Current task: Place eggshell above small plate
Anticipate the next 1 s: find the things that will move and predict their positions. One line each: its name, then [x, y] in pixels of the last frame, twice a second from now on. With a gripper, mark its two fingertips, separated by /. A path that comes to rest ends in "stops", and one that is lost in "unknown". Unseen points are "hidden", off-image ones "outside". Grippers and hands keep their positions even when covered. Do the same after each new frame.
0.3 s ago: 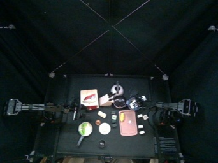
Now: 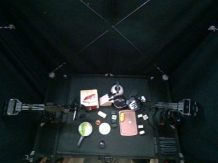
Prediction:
robot's right gripper: [129, 105]/[134, 102] [114, 118]/[116, 114] [99, 124]/[100, 119]

